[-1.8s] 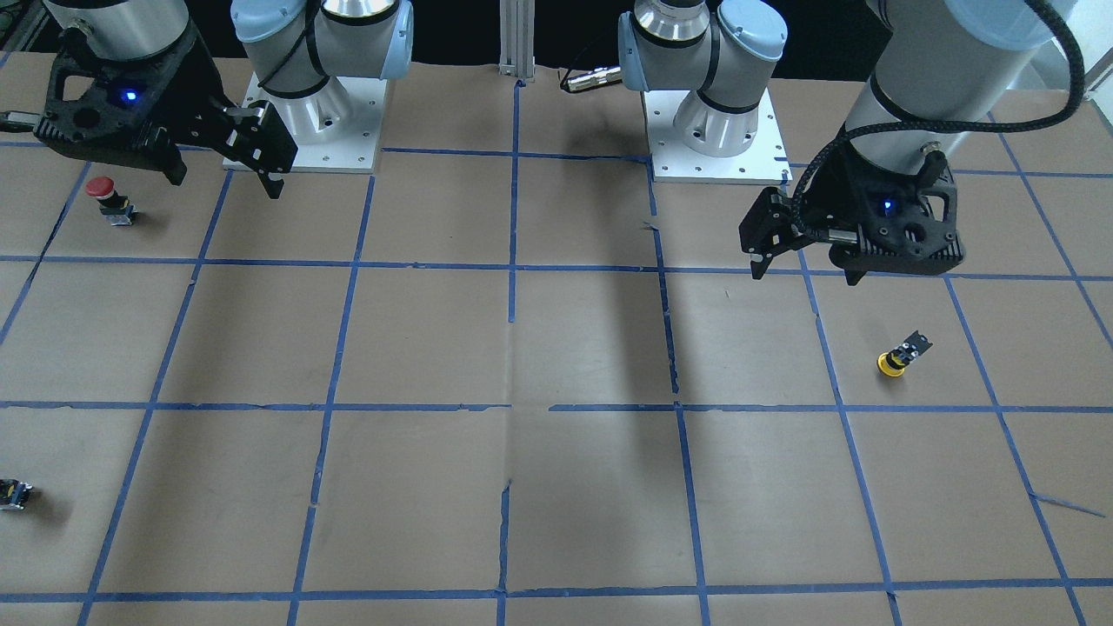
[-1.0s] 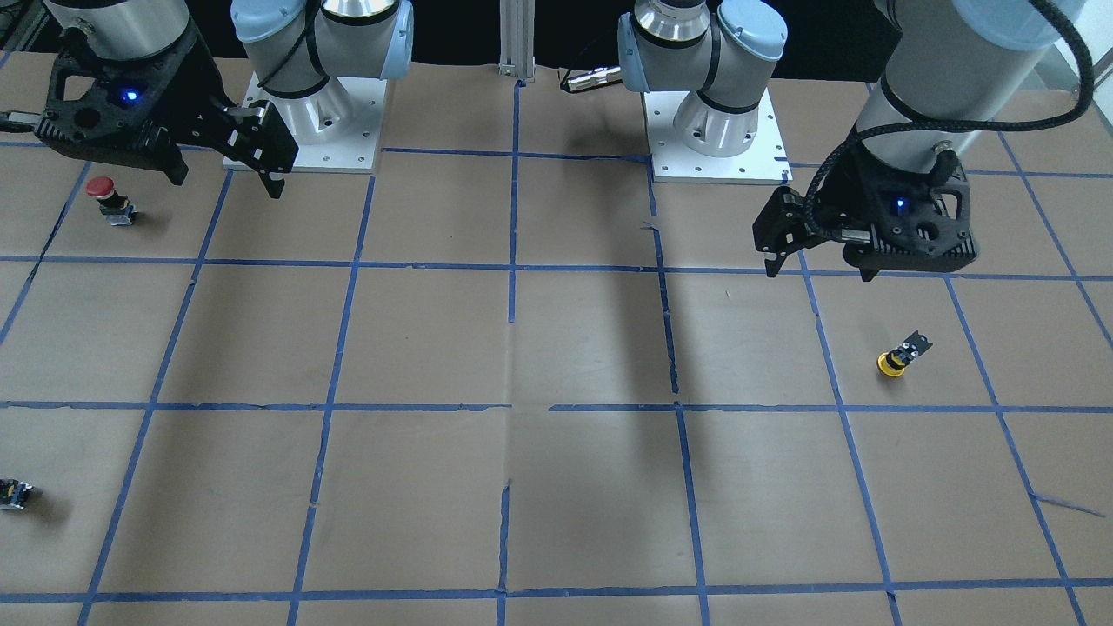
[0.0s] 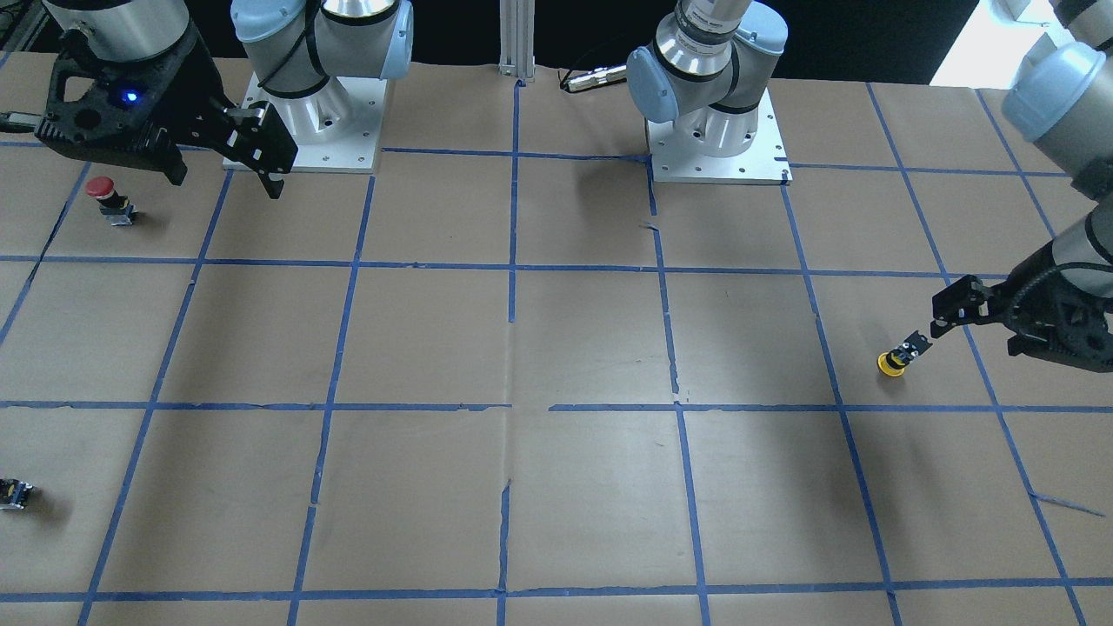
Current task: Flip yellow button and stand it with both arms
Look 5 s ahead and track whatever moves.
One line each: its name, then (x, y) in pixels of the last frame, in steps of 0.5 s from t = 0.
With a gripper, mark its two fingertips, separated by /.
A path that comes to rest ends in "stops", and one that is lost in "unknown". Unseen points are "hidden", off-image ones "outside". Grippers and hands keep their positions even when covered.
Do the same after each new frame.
yellow push button: (903, 355) (903, 355) (903, 355) (903, 358) (905, 366) (875, 376) (804, 366) (718, 323) (650, 267) (590, 206) (546, 158)
robot's left gripper: (1005, 348)/(933, 332) (971, 374)/(908, 347) (950, 370)/(895, 336) (936, 366)/(900, 342) (925, 368)/(905, 355) (908, 376)/(887, 363) (828, 368)/(810, 351) (730, 323)/(720, 301) (655, 263)/(653, 238) (589, 193)/(592, 168) (557, 156)/(559, 130)
robot's right gripper: (274, 193)/(184, 180) (273, 193)/(183, 180) (272, 193)/(183, 180) (273, 192)/(184, 179) (273, 193)/(184, 180) (276, 191)/(187, 179) (310, 185)/(227, 175) (366, 184)/(310, 165) (375, 171)/(360, 140) (402, 152)/(396, 126) (441, 178)/(428, 157)

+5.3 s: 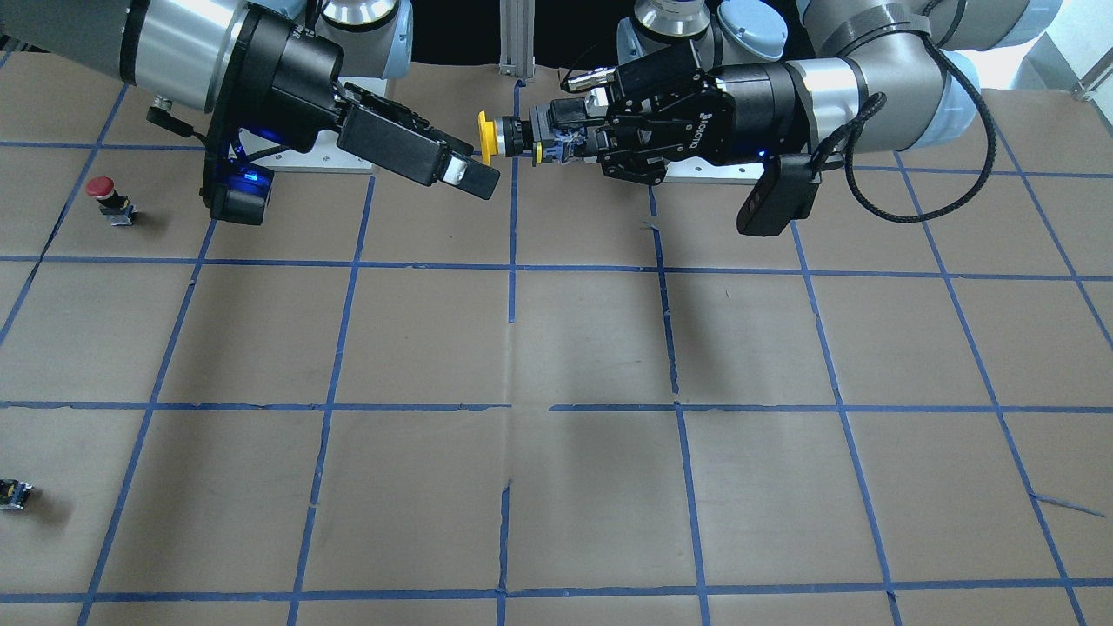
yellow push button: (530, 137) (530, 137) (529, 137) (529, 140) (526, 144) (421, 196) (297, 255) (184, 305) (102, 328) (63, 340) (56, 346)
robot's left gripper: (547, 143)/(550, 116) (546, 145)/(548, 118) (545, 145)/(547, 118) (545, 145)/(548, 119) (558, 165)/(566, 96) (611, 229)/(606, 176) (700, 302)/(660, 275) (818, 323)/(750, 321) (873, 317)/(793, 323) (834, 288)/(748, 286) (797, 269)/(709, 262)
robot's right gripper: (492, 184)/(469, 158) (507, 174)/(485, 148) (510, 176)/(495, 157) (508, 175)/(497, 162) (500, 180)/(491, 166) (388, 242)/(382, 230) (279, 297)/(259, 291) (183, 318)/(150, 320) (102, 336)/(66, 344) (55, 346)/(19, 356) (49, 356)/(15, 366)

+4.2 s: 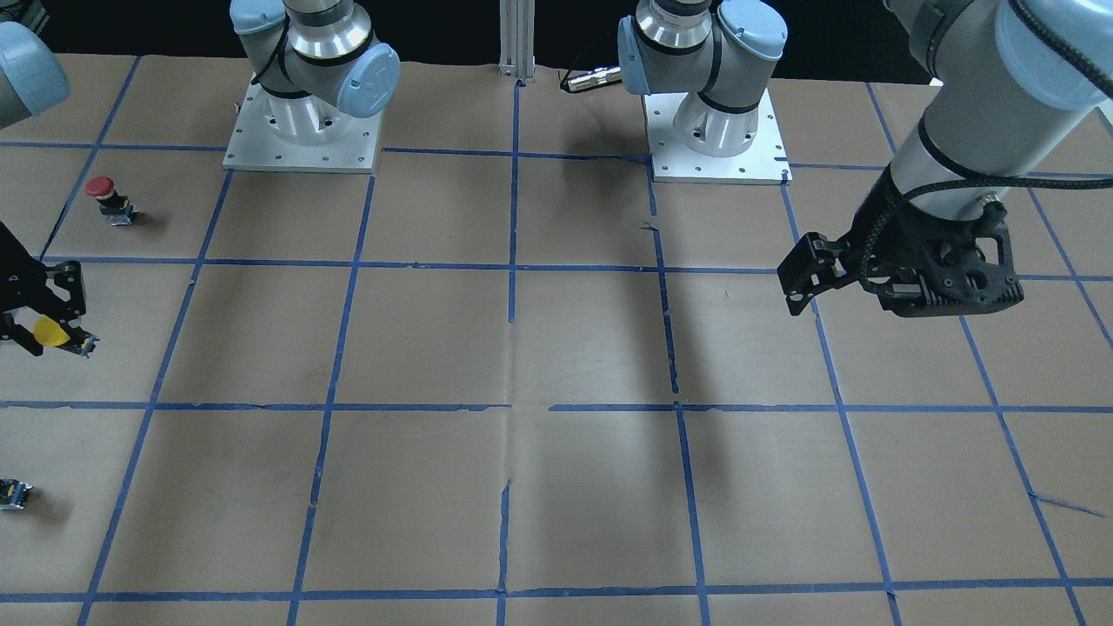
robot's left gripper: (875, 305)/(793, 309) (802, 277)/(715, 271) (810, 266)/(722, 260) (832, 257)/(746, 254) stops
robot's right gripper: (77, 341)/(41, 352) (45, 352)/(9, 362) (55, 355)/(22, 365) (62, 347)/(29, 357) (66, 333)/(34, 343) (69, 330)/(34, 340) (68, 319)/(2, 335) (3, 308)/outside (11, 275)/outside (183, 209)/(95, 213) (288, 149)/(197, 148)

